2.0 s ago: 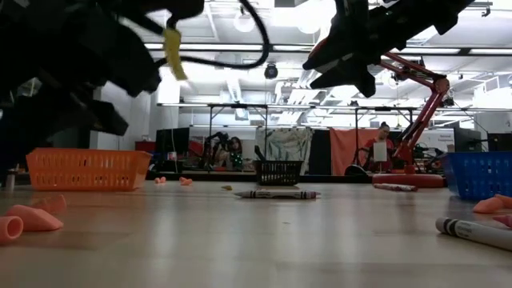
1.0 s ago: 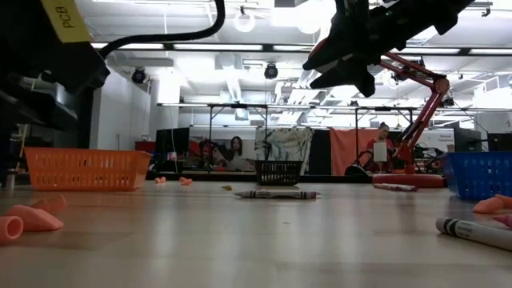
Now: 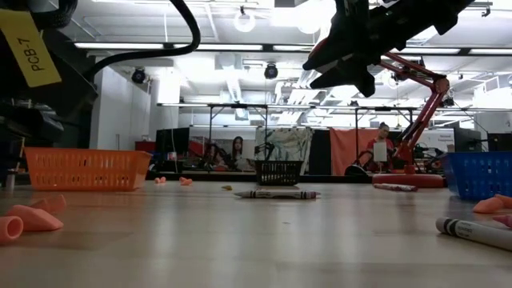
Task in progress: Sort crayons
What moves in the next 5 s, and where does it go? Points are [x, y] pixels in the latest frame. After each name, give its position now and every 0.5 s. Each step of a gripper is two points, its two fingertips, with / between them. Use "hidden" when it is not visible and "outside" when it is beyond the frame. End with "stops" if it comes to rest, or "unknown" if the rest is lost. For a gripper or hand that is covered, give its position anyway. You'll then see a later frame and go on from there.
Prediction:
yellow crayon: hidden hidden hidden hidden [264, 12] [262, 58] [265, 113] hidden hidden hidden hidden
robot's left gripper: outside outside [10, 150]/[10, 150] outside outside [254, 44]/[254, 44] [271, 113]/[271, 113] [266, 115]/[273, 112] [242, 121]/[250, 115] [232, 169]/[230, 171] [228, 189]/[226, 191]
robot's right gripper: [305, 71]/[311, 87] [305, 71]/[311, 87] [305, 71]/[311, 87] [300, 55]/[304, 73] outside/[295, 10] outside/[293, 1] outside/[294, 5] outside/[294, 5] stops

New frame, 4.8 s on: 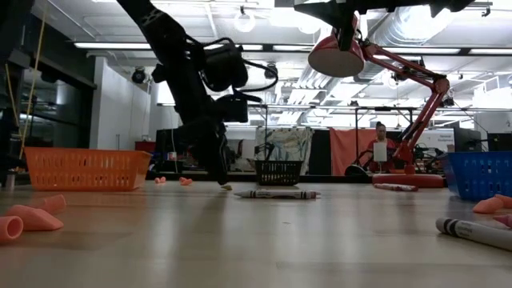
yellow crayon: [226, 187] [226, 187] [226, 178] [267, 37] [263, 13] [270, 84] [277, 131] hidden hidden hidden hidden
robot's left gripper: [227, 182]/[225, 184] [228, 191]/[228, 192] [231, 176]/[231, 176] [269, 35]/[269, 35] [263, 14]/[263, 14] [271, 80]/[271, 80] [279, 138]/[279, 138] [270, 134]/[276, 132] [275, 10]/outside [251, 11]/outside [247, 16]/[248, 4]
robot's right gripper: outside/[294, 8] outside/[294, 10] outside/[295, 13] outside/[295, 14] outside/[293, 15] [292, 9]/[298, 24] [293, 14]/[298, 28] [293, 14]/[298, 28] [291, 6]/[294, 21] outside/[291, 9] outside/[292, 16]

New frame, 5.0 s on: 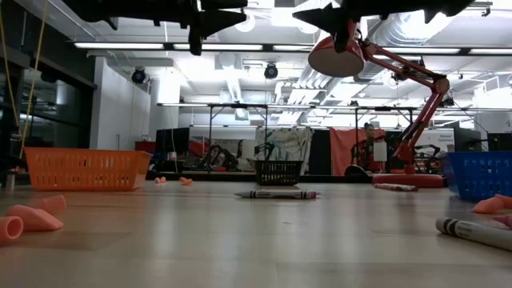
pink crayon: [507, 221] [507, 221] [507, 221] [507, 221] hidden hidden [398, 64] [338, 45] [287, 33] [301, 41] [421, 104]
robot's left gripper: [247, 16]/[248, 4] [246, 22]/[247, 12] [243, 37]/[244, 29] [243, 37]/[244, 29] [243, 35]/[244, 26] [237, 35]/[238, 26] [232, 24]/[233, 15] [239, 5]/outside [244, 4]/outside [244, 5]/outside [243, 16]/[243, 5]
robot's right gripper: outside/[292, 16] [447, 19]/[461, 64] outside outside outside outside [395, 67]/[396, 67] [337, 38]/[337, 38] [280, 27]/[280, 27] [277, 28]/[277, 28] [432, 114]/[432, 114]

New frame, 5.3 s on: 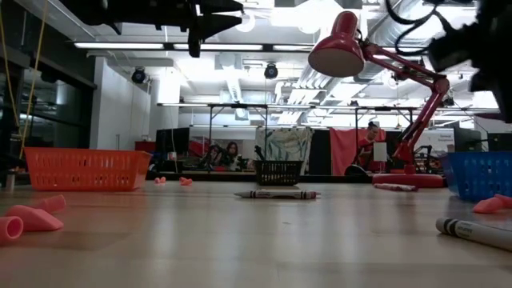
pink crayon: [403, 187] [403, 187] [403, 187] [403, 187] [403, 187] [403, 187] [405, 187] [409, 187] [413, 188] [385, 144] [336, 71]
pink crayon: [386, 186] [386, 186] [386, 186] [386, 186] [386, 186] [386, 186] [382, 186] [371, 186] [360, 187] stops
pink crayon: [392, 187] [392, 187] [392, 187] [392, 187] [392, 187] [392, 187] [388, 187] [382, 187] [376, 187] stops
robot's right gripper: outside outside [455, 85]/[452, 99] [402, 145]/[416, 143] [389, 171]/[401, 169] [397, 173]/[410, 172] [398, 185]/[411, 182] [404, 193]/[419, 192] [416, 195]/[417, 195] [418, 166]/[419, 166] [341, 78]/[341, 79]

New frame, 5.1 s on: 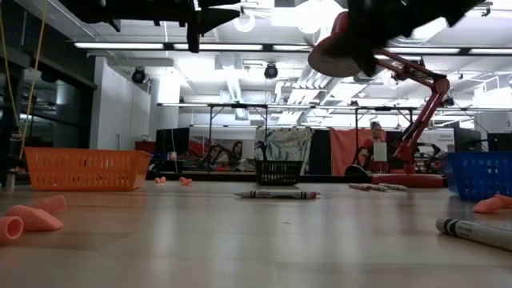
pink crayon: [326, 56] [294, 19] [382, 70] [470, 120] hidden hidden hidden hidden hidden hidden hidden
robot's left gripper: [240, 12]/[241, 1] [240, 13]/[241, 2] [240, 18]/[241, 7] [240, 21]/[241, 11] [240, 22]/[241, 11] [240, 22]/[241, 12] [240, 23]/[241, 13] [240, 23]/[241, 13] [241, 19]/[241, 9] [262, 75]/[263, 69] [273, 170]/[272, 170]
robot's right gripper: [318, 54]/[318, 54] [293, 22]/[293, 22] [312, 40]/[312, 40] [497, 121]/[497, 121] outside outside [437, 88]/[436, 100] [303, 14]/[303, 29] [285, 15]/[285, 29] outside/[302, 10] [319, 17]/[320, 29]

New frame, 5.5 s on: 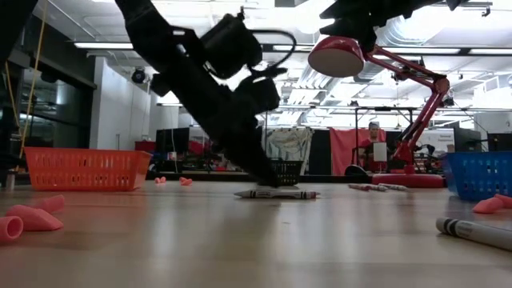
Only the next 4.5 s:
gray crayon: [274, 194] [274, 194] [274, 194] [274, 194] [274, 194] [274, 194] [274, 194] [268, 199] [262, 203] [258, 206]
gray crayon: [286, 193] [286, 193] [286, 193] [284, 190] [295, 189] [302, 188] [307, 187] [310, 186] stops
grayish crayon: hidden hidden hidden hidden hidden hidden hidden [277, 193] [274, 191] [268, 186]
robot's left gripper: [280, 183]/[280, 183] [283, 181]/[283, 181] [283, 189]/[283, 189] [284, 183]/[284, 183] [285, 177]/[286, 176] [283, 183]/[286, 183] [289, 187]/[291, 188] [286, 193]/[288, 195] [280, 198]/[280, 198] [281, 163]/[281, 163]

